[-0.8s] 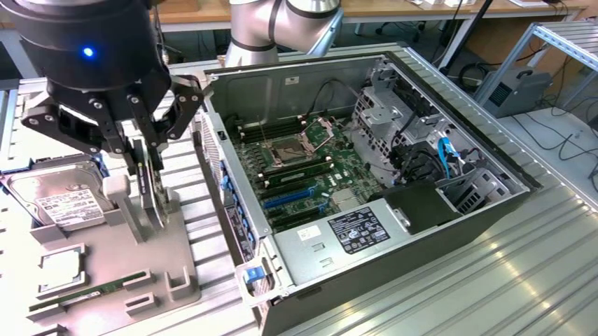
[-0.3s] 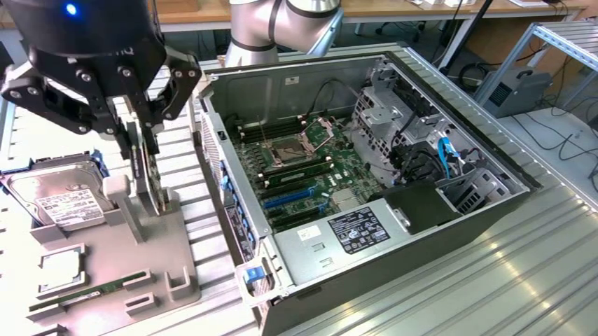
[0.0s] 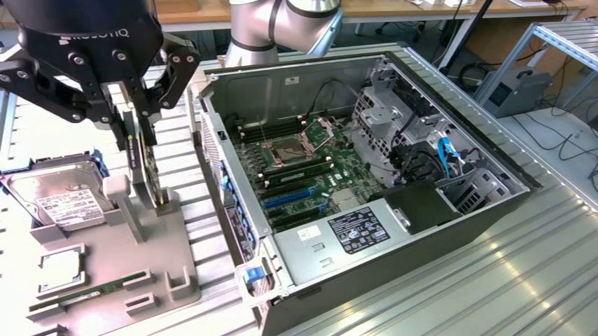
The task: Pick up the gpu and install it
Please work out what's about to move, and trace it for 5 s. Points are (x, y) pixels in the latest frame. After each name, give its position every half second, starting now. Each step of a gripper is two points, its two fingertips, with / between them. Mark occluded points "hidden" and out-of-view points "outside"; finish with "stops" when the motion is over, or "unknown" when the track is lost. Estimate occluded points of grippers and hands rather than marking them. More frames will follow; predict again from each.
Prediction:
graphics card: (140, 149) (141, 147) (144, 134) (172, 124) (215, 117) (256, 112) (297, 106) (332, 99) (356, 94) (373, 90) (390, 86)
gripper: (148, 139)/(129, 143) (148, 137)/(128, 141) (144, 122)/(123, 126) (178, 117)/(158, 120) (215, 111)/(197, 113) (259, 103)/(244, 106) (297, 97)/(283, 99) (336, 90)/(323, 92) (369, 84)/(357, 86) (400, 78)/(389, 80) (415, 75)/(405, 76)

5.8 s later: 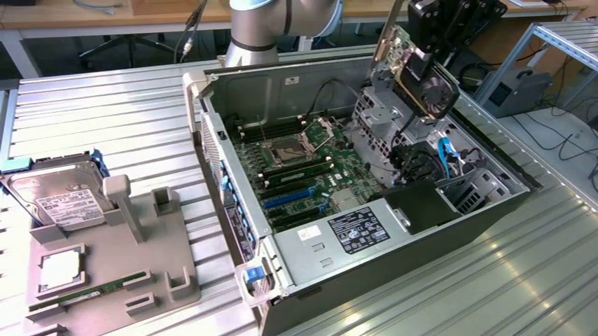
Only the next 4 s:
graphics card: (418, 79) (414, 83) (410, 90) (406, 97) (407, 100) (406, 102) (404, 106) (403, 109) (402, 111)
gripper: (430, 71)/(421, 72) (425, 80)/(416, 81) (420, 90)/(410, 92) (417, 97)/(408, 99) (417, 100)/(408, 102) (415, 103)/(406, 104) (413, 106)/(405, 107) stops

